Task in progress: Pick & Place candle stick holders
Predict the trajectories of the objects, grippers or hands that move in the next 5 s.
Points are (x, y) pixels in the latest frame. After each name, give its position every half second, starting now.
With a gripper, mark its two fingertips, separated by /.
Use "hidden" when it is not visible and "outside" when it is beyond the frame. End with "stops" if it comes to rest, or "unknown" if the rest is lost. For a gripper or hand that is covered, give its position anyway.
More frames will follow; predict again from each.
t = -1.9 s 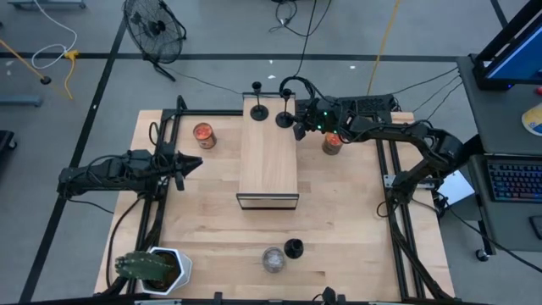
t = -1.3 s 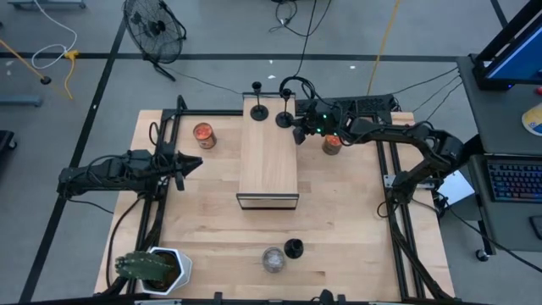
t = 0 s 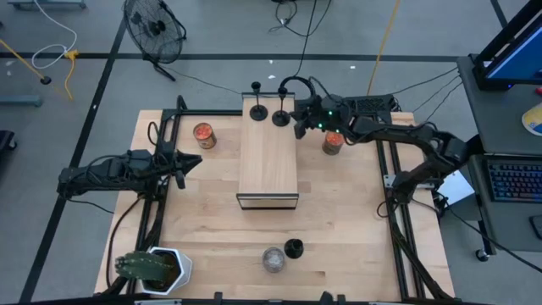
robot's right gripper: (288, 113)/(288, 113) (282, 126)/(282, 126) (282, 125)/(282, 125) (286, 118)/(286, 118) (291, 132)/(291, 132) (305, 175)/(305, 175) (315, 227)/(315, 227) (315, 233)/(315, 233) (308, 226)/(308, 224) (302, 237)/(302, 230) (299, 245)/(300, 238)

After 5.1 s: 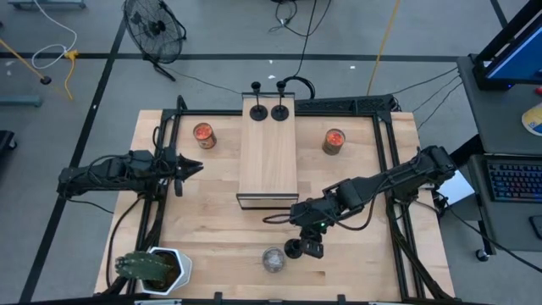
black candlestick holder: (294, 248) (294, 248) (294, 248) (293, 248) (312, 241) (320, 211) (314, 171) (306, 129) (288, 122) (279, 123) (278, 124)
robot's right gripper: (299, 244)/(300, 238) (297, 246)/(298, 240) (294, 245)/(295, 240) (296, 239)/(296, 238) (319, 232)/(319, 231) (332, 205)/(332, 204) (347, 169)/(348, 169) (332, 120)/(332, 120) (302, 111)/(302, 111) (295, 113)/(295, 113) (293, 114)/(293, 113)

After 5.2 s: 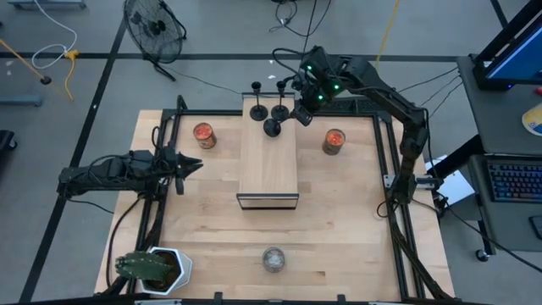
robot's right gripper: (293, 113)/(294, 113) (290, 112)/(291, 110) (284, 107)/(285, 105) (282, 105)/(283, 103) (297, 127)/(297, 127) (293, 132)/(293, 132) (288, 135)/(288, 135) (283, 136)/(283, 136) (279, 136)/(279, 136) (286, 129)/(286, 129) (314, 113)/(314, 113)

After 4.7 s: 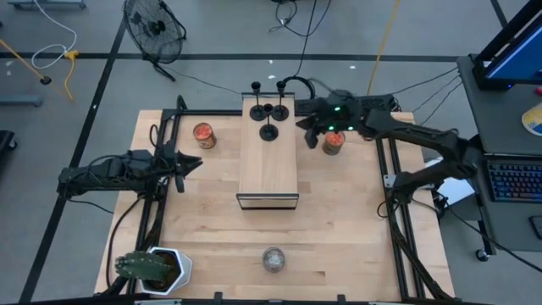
robot's left gripper: (202, 159)/(203, 162) (202, 154)/(203, 158) (201, 148)/(202, 151) (216, 143)/(217, 146) (210, 132)/(213, 134) (205, 119)/(209, 120) (197, 118)/(200, 119) (197, 119)/(200, 120) (203, 126)/(207, 126) (206, 129)/(210, 128) (206, 129)/(210, 128)
robot's right gripper: (295, 123)/(295, 123) (323, 113)/(323, 113) (337, 133)/(337, 133) (349, 137)/(349, 137) (355, 138)/(355, 138) (358, 141)/(358, 141) (357, 139)/(357, 139) (350, 139)/(350, 139) stops

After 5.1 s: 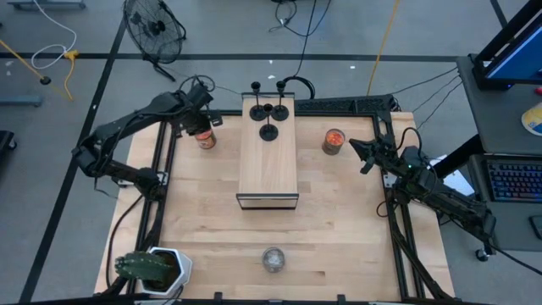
jar candle with red lid: (204, 136) (204, 136) (204, 136) (204, 136) (205, 137) (206, 137) (204, 140) (202, 137) (223, 146) (246, 153) (253, 156)
robot's left gripper: (205, 131)/(209, 130) (208, 133)/(212, 133) (207, 127)/(217, 127) (209, 134)/(219, 136) (213, 136)/(218, 137) (216, 137)/(216, 137) (213, 140)/(214, 140) (207, 137)/(207, 137) (225, 146)/(225, 146) (252, 154)/(252, 154) (258, 158)/(258, 158)

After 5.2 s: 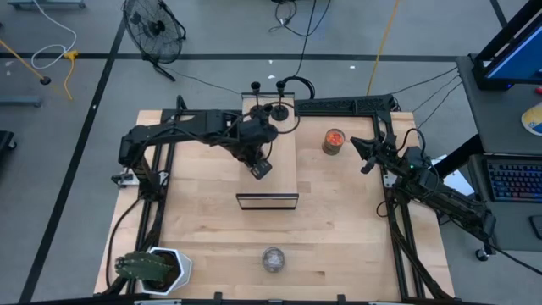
robot's left gripper: (260, 158)/(260, 158) (264, 157)/(264, 157) (264, 160)/(264, 160) (264, 159)/(265, 160) (264, 156)/(266, 159) (263, 149)/(266, 152) (240, 122)/(243, 126) (227, 108)/(229, 112) (217, 118)/(220, 121) (206, 129)/(208, 132) (202, 134)/(204, 137)
robot's right gripper: (351, 138)/(351, 138) (351, 138)/(351, 138) (351, 138)/(351, 138) (351, 138)/(351, 138) (351, 138)/(351, 138) (351, 137)/(351, 137) (350, 135)/(350, 135) (345, 126)/(345, 126) (343, 124)/(343, 124) (345, 130)/(345, 130) (349, 124)/(349, 124)

